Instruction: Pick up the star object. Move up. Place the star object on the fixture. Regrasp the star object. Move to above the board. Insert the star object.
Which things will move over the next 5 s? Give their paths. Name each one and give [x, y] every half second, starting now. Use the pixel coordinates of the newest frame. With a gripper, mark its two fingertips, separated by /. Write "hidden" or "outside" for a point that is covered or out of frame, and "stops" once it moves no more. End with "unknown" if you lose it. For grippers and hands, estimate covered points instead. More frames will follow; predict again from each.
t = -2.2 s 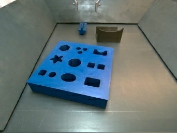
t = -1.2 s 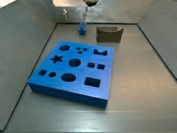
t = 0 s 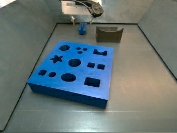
blue star peg: [82, 28] [83, 29] [84, 29] [84, 29] [84, 29] [84, 29] [84, 23] [84, 16] [84, 6] [84, 1] hidden
gripper: [90, 27]/[76, 26] [92, 30]/[78, 29] [88, 30]/[82, 30] [89, 31]/[82, 31] [88, 31]/[82, 31] [88, 31]/[82, 30] [88, 26]/[82, 25] [89, 18]/[82, 17] [89, 8]/[82, 8] outside outside

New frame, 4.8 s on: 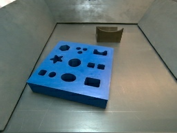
blue star peg: hidden hidden [104, 0] [106, 2] [109, 3] [109, 12] [109, 24] [109, 26] stops
gripper: outside outside outside [111, 2]/[103, 2] [114, 2]/[106, 2] [113, 16]/[105, 15] [113, 27]/[106, 27] [116, 30]/[103, 29] [120, 21]/[103, 21] [122, 8]/[105, 9] [126, 1]/outside

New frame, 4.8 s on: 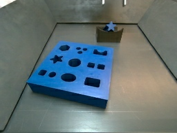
blue star peg: [109, 28] [109, 28] [109, 28] [109, 28] [109, 28] [109, 28] [109, 28] [109, 28] [109, 28] [110, 26] [111, 21]
gripper: [124, 6]/[106, 6] [127, 1]/outside [127, 1]/outside [126, 1]/outside outside outside outside [119, 10]/[102, 10] [118, 21]/[101, 22] [117, 29]/[101, 30] [114, 29]/[104, 30]

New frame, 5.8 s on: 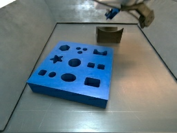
blue star peg: [112, 13] hidden hidden hidden hidden hidden hidden hidden hidden hidden [82, 7]
gripper: [117, 12]/[109, 13] outside outside outside outside outside outside outside outside outside outside

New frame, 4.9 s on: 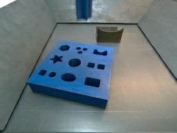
blue star peg: [84, 5] [75, 14] [66, 23] [58, 32] [56, 36] [54, 40] [54, 41] [53, 42] [53, 44] [55, 44] [53, 44]
gripper: outside [81, 13]/[67, 15] [69, 22]/[56, 23] [64, 28]/[52, 29] [67, 31]/[55, 33] [61, 36]/[49, 37] [61, 37]/[48, 39] [58, 39]/[46, 41] [58, 40]/[46, 42] [61, 39]/[49, 42] [59, 41]/[47, 43]

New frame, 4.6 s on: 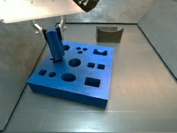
blue star peg: [55, 43] [53, 45] [53, 46] [53, 45] [52, 47] [52, 51] [53, 54] [57, 55] [60, 55] [63, 55] [65, 55]
blue board with shaped holes: [75, 72] [75, 72] [75, 72] [73, 71] [72, 71] [71, 71] [71, 71] [75, 71] [78, 71] [82, 72] [83, 72]
gripper: [61, 39]/[49, 42] [59, 41]/[47, 43] [60, 42]/[48, 45] [60, 40]/[48, 43] [57, 42]/[46, 45] [60, 49]/[49, 52] [59, 52]/[48, 54] [63, 53]/[53, 56] [67, 54]/[57, 56] [69, 53]/[59, 56] [72, 53]/[61, 56]

